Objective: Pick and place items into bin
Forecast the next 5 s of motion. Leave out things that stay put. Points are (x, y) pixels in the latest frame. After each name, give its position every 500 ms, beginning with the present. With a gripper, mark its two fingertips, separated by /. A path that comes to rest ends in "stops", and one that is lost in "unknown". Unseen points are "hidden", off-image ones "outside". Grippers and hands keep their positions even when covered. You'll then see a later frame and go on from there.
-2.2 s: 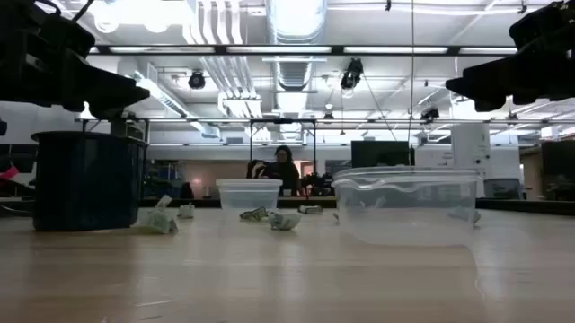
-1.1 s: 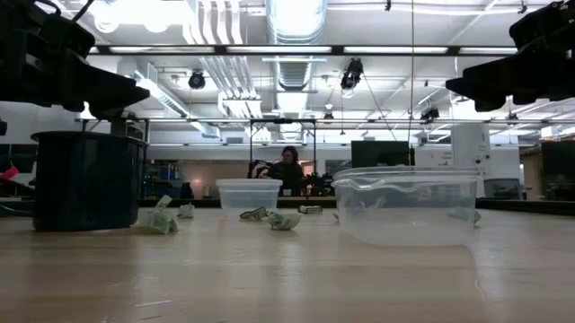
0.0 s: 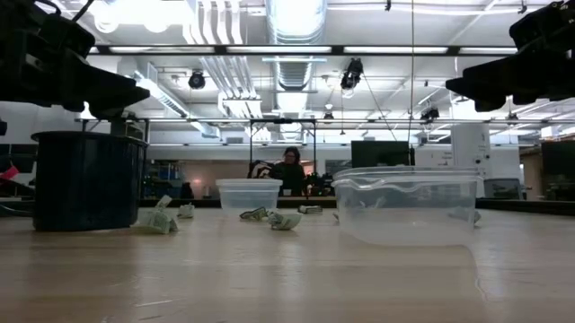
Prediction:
robot's right gripper: (462, 75)/(446, 84) (462, 75)/(446, 84) (462, 75)/(446, 84) (462, 75)/(446, 84) (462, 75)/(446, 84) (462, 75)/(446, 84) (462, 75)/(446, 84) (462, 75)/(446, 84) (452, 91)/(449, 64) (455, 88)/(447, 68) (457, 77)/(445, 75)

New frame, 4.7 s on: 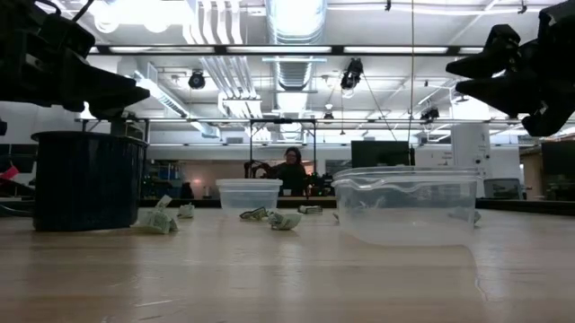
robot's right gripper: (455, 86)/(446, 69) (457, 57)/(444, 71) (465, 7)/(450, 32) outside outside outside outside/(422, 11) (437, 43)/(419, 54) (452, 84)/(433, 95) (466, 122)/(442, 132) (472, 188)/(445, 191)

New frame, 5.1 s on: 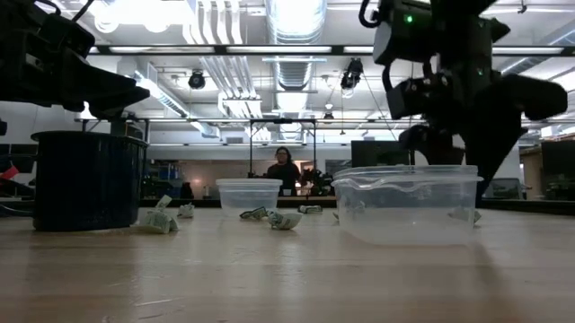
crumpled dollar bill: (464, 215) (464, 215) (455, 202) (445, 188) (428, 170) (395, 142) (395, 132) (388, 122) stops
robot's right gripper: (470, 198)/(444, 200) (483, 224)/(455, 222) (478, 224)/(456, 222) (465, 232)/(465, 232) (415, 180)/(415, 180) (388, 143)/(388, 143) (385, 136)/(385, 136) (377, 123)/(377, 123) (371, 126)/(370, 126) (379, 121)/(363, 130) (378, 122)/(366, 128)

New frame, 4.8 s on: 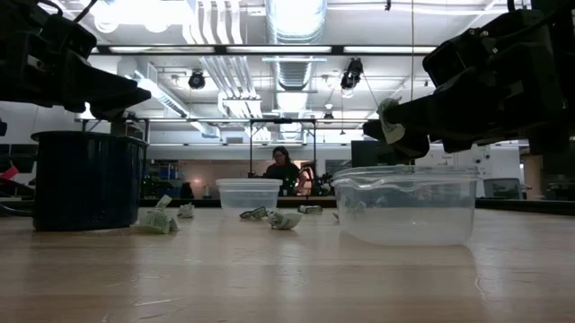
crumpled dollar bill: (390, 121) (384, 126) (379, 130) (379, 131) (381, 130) (386, 124) (378, 130) (365, 140) (379, 122) (397, 95) (409, 103)
robot's right gripper: (380, 120)/(362, 131) (377, 121)/(377, 121) (367, 134)/(352, 141) (371, 135)/(352, 143) (372, 134)/(370, 134) (379, 119)/(353, 131) (365, 137)/(362, 138) (355, 143)/(354, 143) (366, 137)/(342, 147) (393, 101)/(354, 122) (408, 117)/(366, 132)

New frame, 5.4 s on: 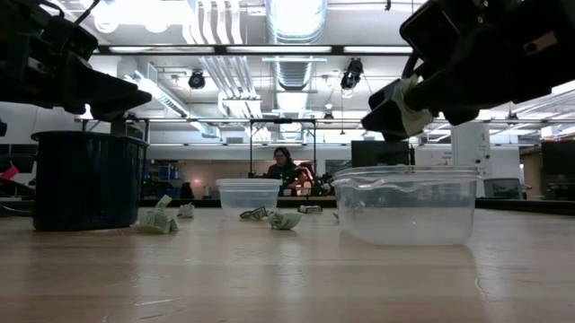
crumpled dollar bill: (411, 106) (374, 88) (349, 86) (347, 104) (349, 109) (348, 111) (348, 113) (353, 121) (380, 161) (408, 200) (418, 216)
robot's left gripper: (147, 104)/(136, 98) (146, 16)/(137, 4) (169, 19)/(158, 5) (239, 15)/outside (281, 13)/outside (300, 19)/(292, 5) (339, 29)/(333, 9) (345, 66)/(344, 51) (345, 79)/(345, 65) stops
robot's right gripper: (400, 106)/(362, 124) (369, 60)/(336, 86) (338, 81)/(324, 99) (337, 101)/(330, 117) (339, 110)/(333, 125) (338, 113)/(333, 126) (338, 114)/(333, 127) (338, 114)/(333, 127) (338, 113)/(333, 127) (343, 111)/(336, 125) (343, 111)/(336, 125)

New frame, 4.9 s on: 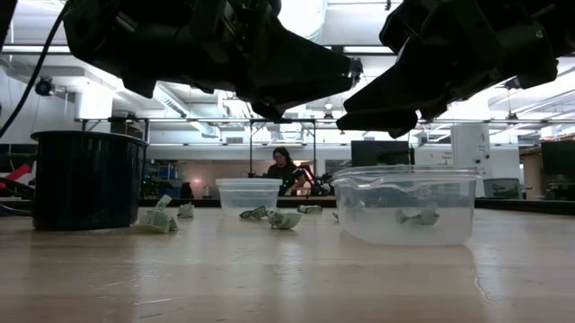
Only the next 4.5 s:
robot's left gripper: (344, 81)/(344, 67) (300, 67)/(298, 57) (222, 74)/(219, 66) (180, 73)/(176, 65) (162, 89)/(158, 84) (146, 93)/(140, 87) (147, 97)/(139, 92) (148, 106)/(140, 101) (148, 111)/(140, 108) (148, 112)/(140, 108)
robot's right gripper: (343, 111)/(336, 125) (344, 113)/(336, 126) (344, 114)/(336, 126) (344, 115)/(337, 127) (345, 116)/(337, 127) (343, 117)/(337, 128) (337, 126)/(339, 132) (358, 159)/(360, 160) (362, 178)/(356, 178) (350, 220)/(343, 216)

